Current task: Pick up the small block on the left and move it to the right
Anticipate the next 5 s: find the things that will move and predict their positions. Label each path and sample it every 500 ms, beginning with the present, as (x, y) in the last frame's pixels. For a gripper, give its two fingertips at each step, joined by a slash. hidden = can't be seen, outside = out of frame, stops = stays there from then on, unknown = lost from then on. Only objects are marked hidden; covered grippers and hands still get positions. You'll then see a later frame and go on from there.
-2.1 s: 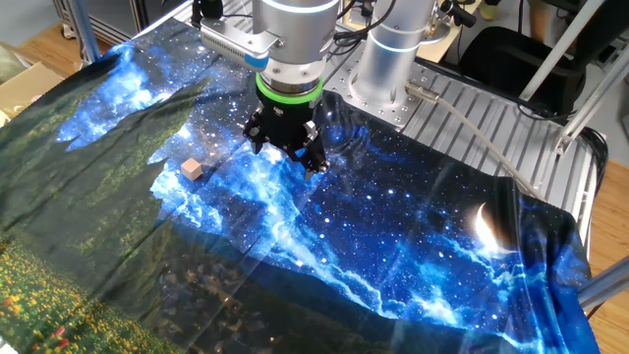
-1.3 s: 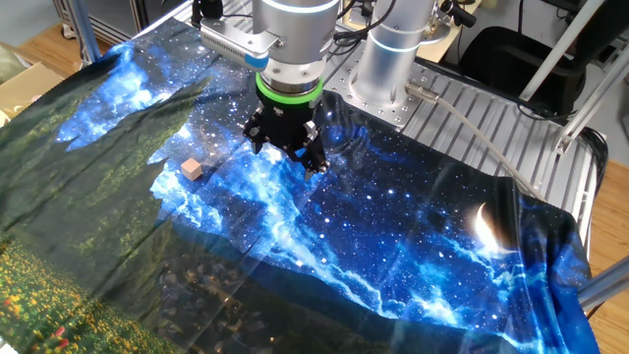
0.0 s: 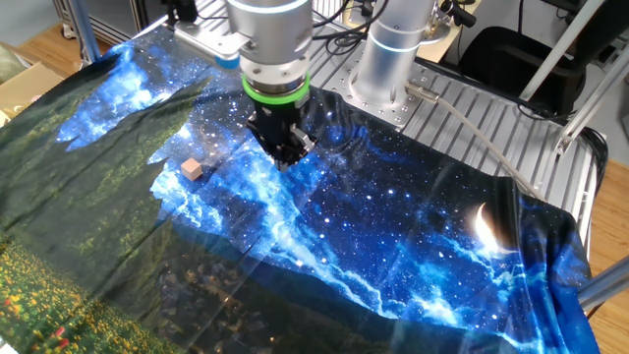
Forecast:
gripper: (287, 171)/(279, 167) (285, 170)/(281, 167) (285, 169)/(281, 167) (285, 169)/(281, 167) (285, 169)/(281, 167) (255, 161)/(255, 161) (231, 155)/(231, 155) (211, 151)/(211, 151) (206, 149)/(206, 149) stops

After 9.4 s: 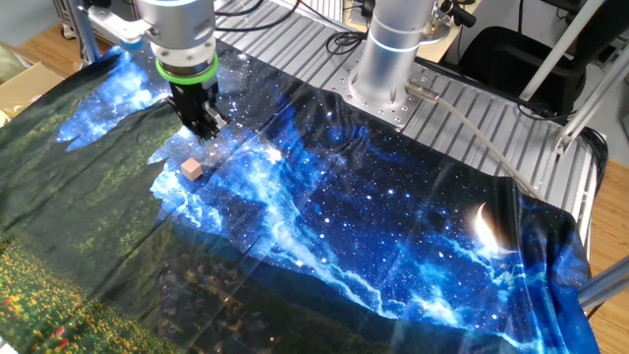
gripper: (197, 143)/(197, 143) (194, 143)/(194, 143) (190, 146)/(190, 146) (190, 150)/(190, 150) (190, 154)/(190, 154) (189, 158)/(189, 158) (189, 159)/(189, 159) (192, 162)/(187, 158) (197, 166)/(183, 157) stops

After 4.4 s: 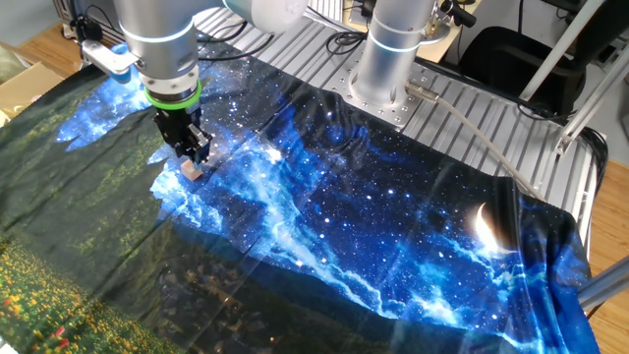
gripper: (196, 167)/(183, 157) (196, 169)/(182, 160) (195, 170)/(182, 160) (196, 170)/(183, 160) (196, 172)/(184, 162) (197, 175)/(184, 166) (198, 178)/(185, 168) (198, 178)/(186, 169) (196, 177)/(187, 171) (195, 167)/(187, 161) (201, 165)/(192, 158)

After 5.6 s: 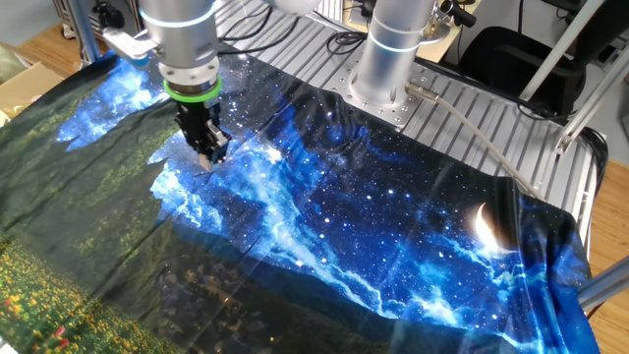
small wooden block: (207, 161) (209, 163) (209, 164) (209, 164) (209, 164) (209, 164) (209, 164) (209, 165) (221, 170) (242, 177) (242, 177)
gripper: (213, 167)/(205, 161) (214, 172)/(206, 165) (215, 171)/(206, 164) (215, 171)/(206, 165) (215, 170)/(205, 164) (215, 170)/(205, 165) (215, 170)/(205, 165) (216, 170)/(206, 165) (225, 175)/(215, 169) (252, 185)/(242, 179) (290, 198)/(280, 192)

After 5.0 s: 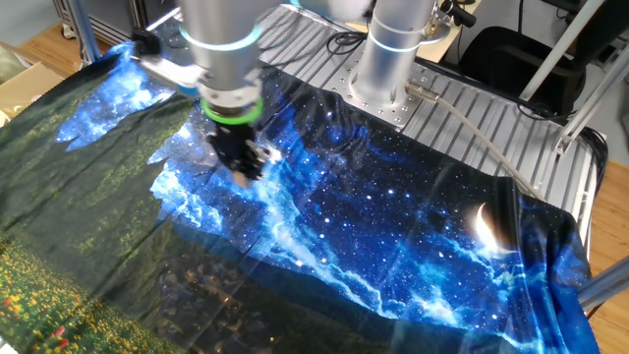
small wooden block: (242, 177) (272, 189) (322, 208) (324, 212) (327, 222) (327, 222) (327, 222) (327, 222) (328, 229) stops
gripper: (283, 195)/(273, 189) (314, 209)/(304, 202) (331, 219)/(321, 212) (333, 229)/(324, 222) (333, 229)/(324, 222) (332, 234)/(322, 227) (332, 236)/(322, 229) (333, 237)/(322, 228) (338, 242)/(318, 225) (346, 231)/(316, 207) (346, 214)/(317, 190)

